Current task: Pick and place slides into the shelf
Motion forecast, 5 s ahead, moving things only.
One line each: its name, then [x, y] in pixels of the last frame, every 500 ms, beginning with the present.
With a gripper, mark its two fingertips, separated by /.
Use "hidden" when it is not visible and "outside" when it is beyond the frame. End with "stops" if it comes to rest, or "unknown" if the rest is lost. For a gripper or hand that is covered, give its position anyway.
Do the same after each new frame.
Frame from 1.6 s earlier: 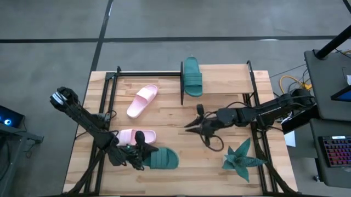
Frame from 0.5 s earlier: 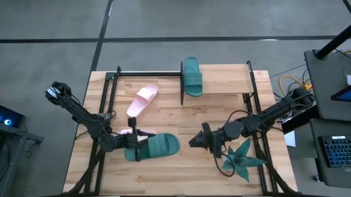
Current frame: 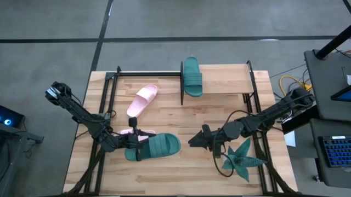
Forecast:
teal slide sandal: [153, 147] [153, 146] [153, 145] [152, 145] [153, 145] [153, 145] [154, 142] [155, 138] [157, 134] [159, 130] [162, 123]
robot's left gripper: [156, 134]/[156, 136] [156, 134]/[156, 136] [156, 133]/[157, 135] [156, 133]/[157, 135] [156, 133]/[157, 135] [156, 133]/[157, 135] [156, 131]/[157, 137] [153, 122]/[157, 135] [150, 116]/[155, 128] [145, 109]/[152, 121] [138, 104]/[146, 116]
robot's right gripper: [190, 146]/[188, 143] [190, 146]/[188, 143] [177, 141]/[175, 138] [172, 144]/[169, 140] [172, 144]/[169, 141] [172, 143]/[170, 142] [173, 143]/[172, 142] [174, 141]/[174, 140] [176, 134]/[175, 134] [177, 135]/[177, 134] [178, 129]/[178, 128]

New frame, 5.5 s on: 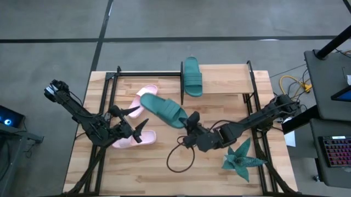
teal slide sandal: [164, 111] [173, 94] [182, 86] [189, 81] [198, 78] [202, 79] [202, 80] [202, 81] [201, 84] [200, 88] [200, 88]
robot's left gripper: [140, 106]/[148, 118] [140, 107]/[148, 118] [140, 108]/[148, 119] [140, 108]/[148, 119] [140, 108]/[148, 119] [148, 110]/[154, 121] [162, 99]/[165, 111] [179, 85]/[180, 95] [189, 80]/[189, 90] [189, 78]/[189, 88] [189, 79]/[189, 85]
robot's right gripper: [180, 119]/[180, 118] [185, 108]/[185, 108] [192, 102]/[192, 101] [196, 99]/[196, 99] [209, 92]/[209, 92] [210, 95]/[211, 94] [210, 95]/[211, 94] [210, 96]/[210, 95] [210, 100]/[210, 99] stops

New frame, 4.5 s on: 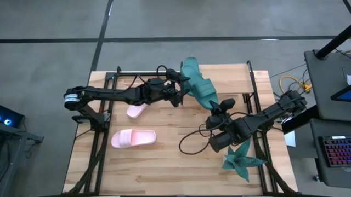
teal slide sandal: [200, 88] [200, 88] [200, 88] [199, 88] [198, 88] [196, 88] [198, 95] [200, 101] [202, 105] stops
robot's left gripper: [189, 78]/[189, 88] [189, 79]/[189, 85] [189, 80]/[189, 83] [187, 79]/[187, 82] [183, 75]/[184, 78] [186, 81]/[186, 84] [188, 87]/[188, 90] [190, 92]/[189, 95] [192, 98]/[191, 101] stops
robot's right gripper: [209, 102]/[210, 101] [209, 102]/[209, 101] [209, 102]/[209, 101] [208, 104]/[210, 101] [208, 113]/[209, 110] [210, 117]/[210, 115] [211, 114]/[214, 108] [211, 120]/[212, 113] [212, 119]/[213, 112] [212, 115]/[214, 109] [212, 113]/[213, 113]

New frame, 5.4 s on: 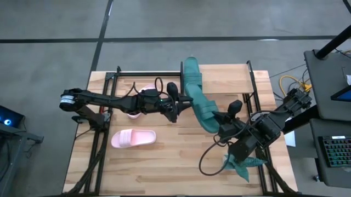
teal slide sandal: [202, 108] [207, 105] [212, 95] [214, 89] [215, 87] [217, 86] [215, 85] [212, 85] [216, 71] [218, 74] [215, 75]
robot's left gripper: [192, 99]/[192, 103] [187, 90]/[187, 99] [172, 86]/[174, 97] [158, 87]/[160, 99] [156, 88]/[159, 99] [159, 89]/[161, 100] stops
robot's right gripper: [213, 113]/[213, 112] [215, 109]/[215, 108] [218, 97]/[218, 97] [220, 89]/[220, 88] [224, 86]/[224, 86] [223, 88]/[223, 88] [217, 89]/[217, 89] [217, 79]/[217, 79] [221, 72]/[222, 72] [221, 76]/[221, 76] [218, 77]/[218, 76]

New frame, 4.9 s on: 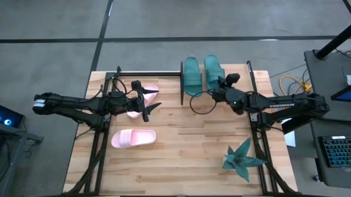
robot's left gripper: [158, 91]/[161, 101] [158, 91]/[161, 101] [158, 91]/[161, 102] [158, 92]/[161, 102] [158, 93]/[160, 103] [158, 93]/[160, 103] [158, 94]/[161, 104] [163, 106]/[164, 116] [166, 105]/[168, 115] [166, 105]/[168, 116] [163, 102]/[165, 112]
robot's right gripper: [218, 77]/[218, 77] [215, 78]/[215, 78] [214, 79]/[214, 78] [212, 83]/[213, 80] [210, 84]/[212, 80] [206, 88]/[208, 83] [193, 112]/[193, 108] [192, 120]/[192, 116] stops

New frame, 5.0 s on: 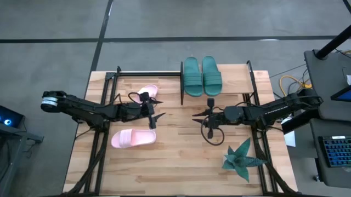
robot's left gripper: [163, 102]/[165, 112] [155, 96]/[159, 104] [151, 98]/[154, 106] [145, 98]/[148, 105] [140, 95]/[144, 103] [138, 94]/[141, 101] [143, 92]/[145, 99] [143, 91]/[145, 97] [143, 90]/[146, 96] [144, 90]/[145, 96] [145, 93]/[146, 95]

